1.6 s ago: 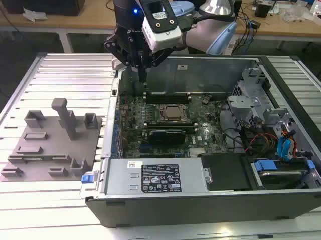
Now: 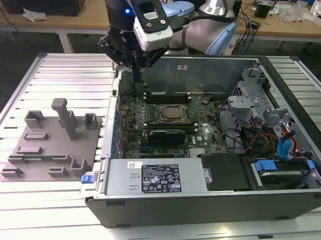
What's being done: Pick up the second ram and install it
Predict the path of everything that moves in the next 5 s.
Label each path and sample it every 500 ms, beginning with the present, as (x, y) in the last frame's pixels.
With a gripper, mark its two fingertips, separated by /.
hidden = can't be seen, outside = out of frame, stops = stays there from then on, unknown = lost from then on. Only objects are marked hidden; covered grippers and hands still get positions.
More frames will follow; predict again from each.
gripper: (136, 83)/(136, 83) (115, 83)/(115, 83) (98, 84)/(98, 84) (86, 85)/(86, 85) (74, 86)/(74, 86) (61, 86)/(61, 86) (48, 86)/(48, 86) (36, 86)/(36, 86) (28, 90)/(28, 90) (22, 97)/(22, 97) (16, 108)/(16, 108)

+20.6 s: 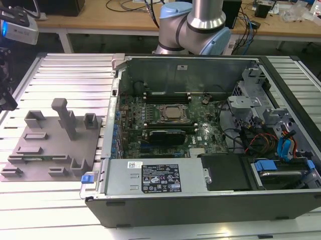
gripper: (9, 109)/(9, 109) (9, 109)/(9, 109) (8, 109)/(8, 109) (9, 108)/(8, 109) (11, 104)/(6, 114) (12, 106)/(7, 115) (14, 110)/(9, 119) (15, 112)/(10, 121) (16, 114)/(12, 123) (17, 115)/(13, 125) (18, 117)/(14, 127)

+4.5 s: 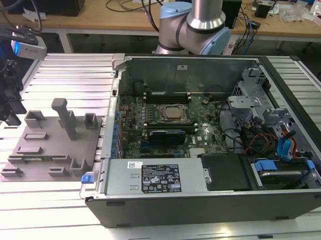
gripper: (17, 115)/(13, 125) (18, 117)/(14, 127) (19, 119)/(15, 128) (20, 121)/(16, 130) (21, 122)/(17, 131) (22, 124)/(18, 133) (23, 125)/(19, 134) (24, 127)/(20, 136) (25, 129)/(21, 138) (26, 130)/(22, 139) (26, 132)/(23, 141)

